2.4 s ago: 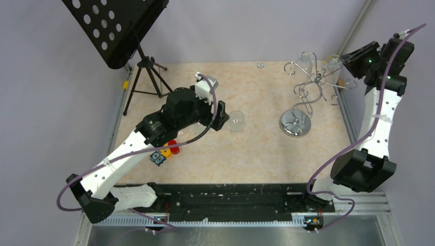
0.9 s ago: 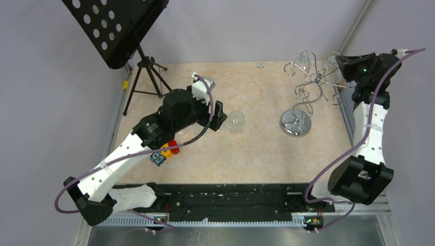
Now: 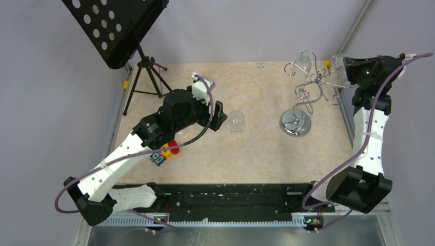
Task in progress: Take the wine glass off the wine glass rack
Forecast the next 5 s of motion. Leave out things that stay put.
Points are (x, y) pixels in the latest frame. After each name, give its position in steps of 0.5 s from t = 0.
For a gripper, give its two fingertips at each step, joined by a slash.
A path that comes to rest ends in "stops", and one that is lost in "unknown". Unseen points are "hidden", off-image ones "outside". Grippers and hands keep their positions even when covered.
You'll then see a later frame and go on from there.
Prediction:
clear wine glass: (338, 63) (335, 64) (331, 64) (326, 60) (324, 54) (318, 48) (309, 45) (300, 41) (282, 52) (263, 67) (251, 76)
robot's left gripper: (209, 105)/(227, 116) (209, 105)/(227, 116) (209, 105)/(227, 115) (209, 105)/(227, 115) (209, 105)/(227, 115) (209, 105)/(227, 115) (214, 103)/(231, 113) (231, 93)/(243, 98) (248, 73)/(243, 67) (247, 74)/(241, 70) (239, 75)/(237, 74)
robot's right gripper: (346, 59)/(346, 59) (342, 60)/(342, 60) (337, 60)/(337, 60) (332, 56)/(332, 56) (332, 51)/(332, 51) (333, 37)/(333, 37) (334, 26)/(334, 26) (320, 31)/(320, 31) (297, 63)/(297, 63) (275, 69)/(275, 69) (274, 70)/(274, 70)

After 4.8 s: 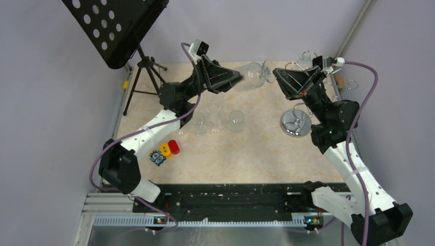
clear wine glass: (251, 75) (249, 76) (243, 81) (245, 114) hidden hidden hidden (256, 122) stops
robot's left gripper: (243, 75)/(239, 73) (239, 76)/(237, 75) (240, 79)/(240, 79) (253, 112)/(254, 113) (262, 124)/(263, 125) (259, 126)/(260, 127) (261, 125)/(262, 126) (260, 119)/(266, 123) (253, 101)/(267, 108) (237, 97)/(254, 107) (225, 98)/(243, 107)
robot's right gripper: (275, 69)/(275, 69) (275, 71)/(274, 71) (283, 62)/(282, 68) (299, 70)/(304, 77) (307, 71)/(311, 79) (307, 71)/(311, 79) (307, 73)/(311, 80) (306, 73)/(311, 80) (306, 64)/(314, 72) (313, 41)/(330, 49) (320, 53)/(334, 60)

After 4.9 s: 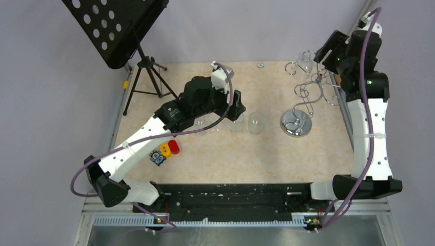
robot's left gripper: (227, 98)/(245, 108) (220, 98)/(237, 106) (223, 100)/(237, 108) (222, 100)/(237, 108) (221, 99)/(237, 109) (220, 99)/(237, 109) (220, 99)/(236, 109) (218, 99)/(235, 108) stops
robot's right gripper: (318, 52)/(333, 60) (322, 53)/(327, 58) (314, 56)/(318, 60) (311, 56)/(313, 59) (311, 55)/(312, 57) (310, 54)/(310, 56) (309, 52)/(309, 52) (313, 49)/(313, 49) (317, 53)/(317, 53) (315, 55)/(315, 55) (314, 56)/(314, 56)

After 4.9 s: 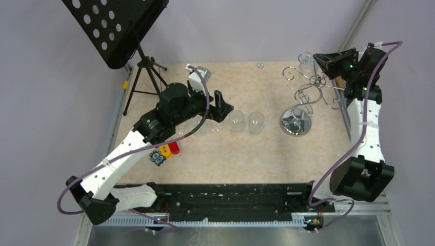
clear wine glass: (306, 63) (305, 65) (303, 67) (300, 66) (297, 64) (296, 64) (294, 67) (292, 68) (287, 68) (276, 64) (267, 56)
robot's right gripper: (314, 56)/(314, 56) (312, 58)/(312, 58) (308, 59)/(308, 59) (304, 58)/(304, 58) (301, 58)/(301, 58) (300, 60)/(300, 60) (296, 60)/(296, 60) (294, 62)/(294, 62) (290, 60)/(290, 60) (281, 58)/(281, 58) (268, 46)/(268, 46)

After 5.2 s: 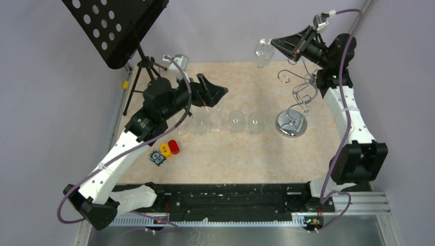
clear wine glass: (264, 53) (259, 56) (252, 62) (246, 68) (241, 71) (239, 81) (237, 92) hidden hidden (258, 143) (258, 143)
robot's left gripper: (211, 86)/(227, 88) (226, 68)/(225, 65) (236, 70)/(226, 63) (233, 68)/(227, 65) (228, 69)/(228, 69) (230, 76)/(230, 76) (250, 111)/(250, 111) (264, 137)/(264, 137) (261, 146)/(261, 146) (262, 148)/(264, 149) (257, 133)/(271, 147)
robot's right gripper: (271, 42)/(271, 42) (276, 47)/(276, 47) (271, 54)/(271, 54) (267, 60)/(267, 60) (267, 60)/(261, 63) (270, 59)/(273, 66) (297, 63)/(305, 69) (322, 70)/(332, 77) (323, 73)/(334, 80) stops

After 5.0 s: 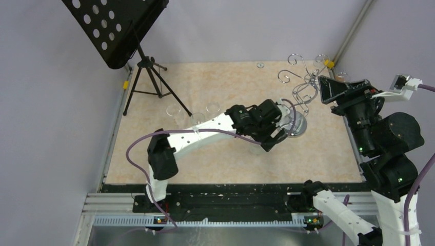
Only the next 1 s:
robot's left gripper: (257, 132)/(271, 146) (220, 104)/(241, 117) (152, 101)/(178, 107)
robot's right gripper: (320, 75)/(331, 81) (322, 79)/(335, 85) (359, 100)/(376, 110)

